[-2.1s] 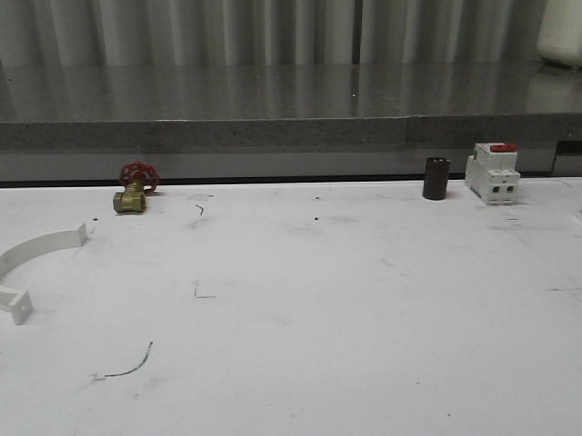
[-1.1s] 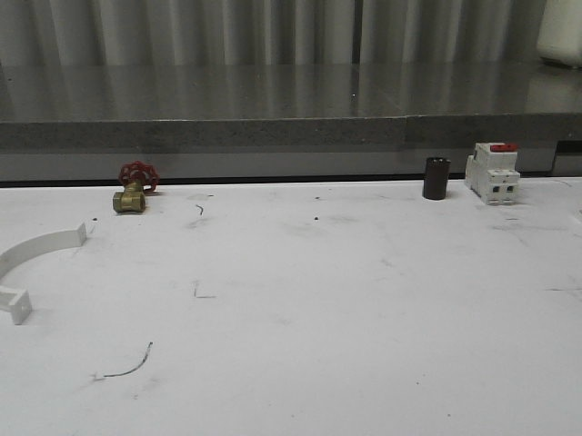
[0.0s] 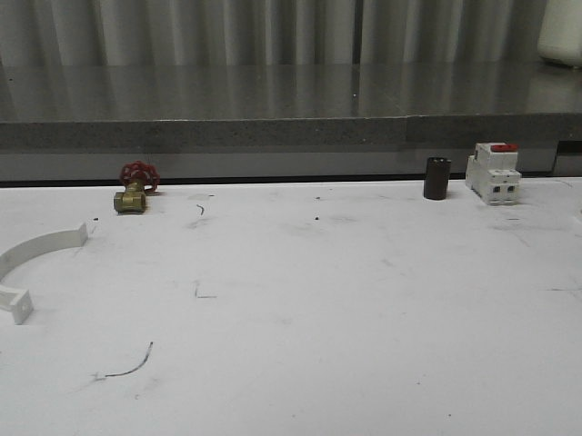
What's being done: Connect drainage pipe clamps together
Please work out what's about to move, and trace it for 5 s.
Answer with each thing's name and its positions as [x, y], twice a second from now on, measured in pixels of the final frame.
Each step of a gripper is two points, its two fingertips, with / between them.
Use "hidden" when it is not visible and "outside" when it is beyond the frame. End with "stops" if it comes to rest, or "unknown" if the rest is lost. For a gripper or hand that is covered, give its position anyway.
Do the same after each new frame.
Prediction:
white half-ring pipe clamp: [27, 272] [27, 272] [27, 272] [27, 272] [27, 272] [27, 272] [34, 263] [68, 221] [158, 176] [214, 197] [224, 249]
robot's left gripper: outside outside outside outside outside/[16, 273] outside/[9, 280] outside/[5, 285] outside/[12, 249] [124, 183]/[140, 182] [181, 200]/[197, 199] [189, 270]/[205, 270]

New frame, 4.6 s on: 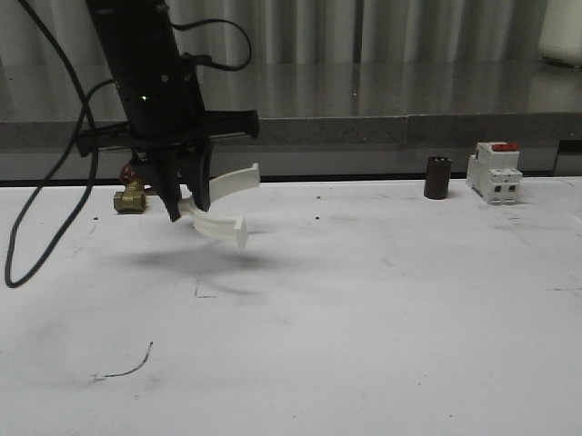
white half-ring pipe clamp: [219, 204] [225, 259] [228, 265] stops
robot's left gripper: [185, 220]/[201, 219] [189, 270]/[205, 270] [180, 256]/[228, 254] [152, 120]/[199, 123] outside outside outside stops

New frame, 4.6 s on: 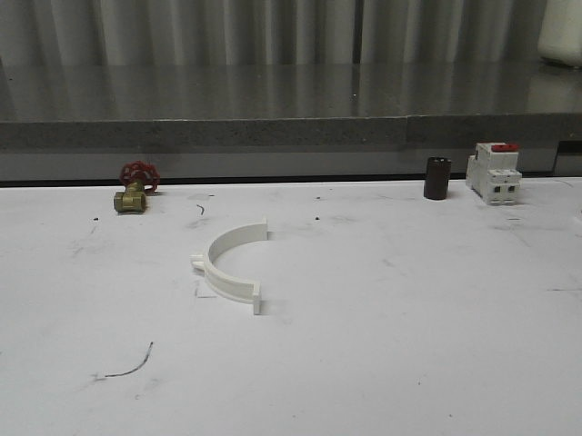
white half-ring pipe clamp: hidden hidden hidden hidden hidden hidden hidden [483, 163] [387, 185] [312, 235] [302, 247]
robot's right gripper: outside outside outside outside outside outside outside [564, 168]/outside [381, 193]/[402, 193] [330, 241]/[352, 242] [318, 248]/[339, 250]

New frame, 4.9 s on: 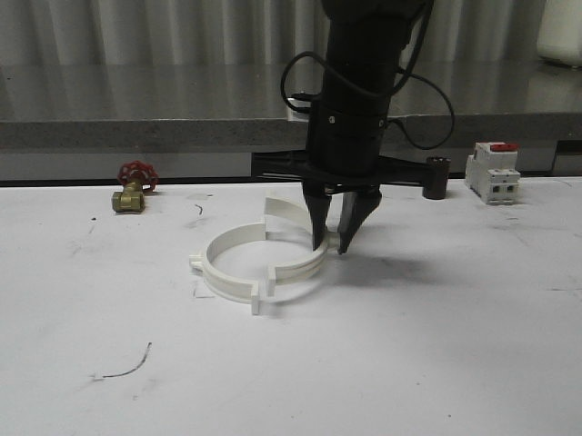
white half-ring pipe clamp: [303, 245] [301, 250] [300, 256] [298, 260] [296, 259] [295, 258] [295, 257] [295, 257] [294, 259] [293, 262] [293, 263]
robot's right gripper: [319, 249]/[340, 250] [318, 258]/[339, 260] [317, 266]/[338, 268] [317, 267]/[338, 269] [316, 265]/[337, 268] [316, 265]/[337, 268] [315, 265]/[336, 267] [315, 265]/[336, 268] [310, 264]/[338, 268] [298, 247]/[343, 254] [325, 186]/[327, 187]

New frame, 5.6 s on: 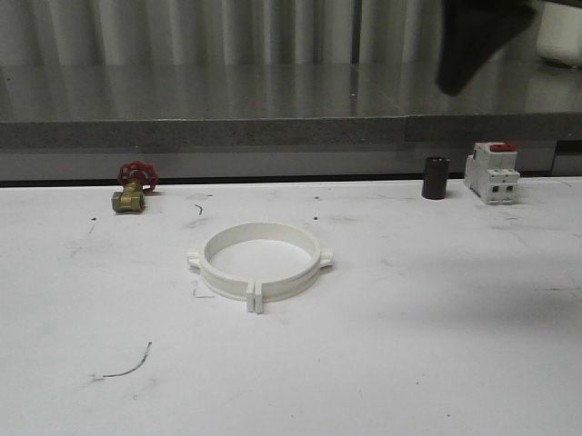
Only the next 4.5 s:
robot's right gripper: [457, 94]/[457, 94] outside outside stops

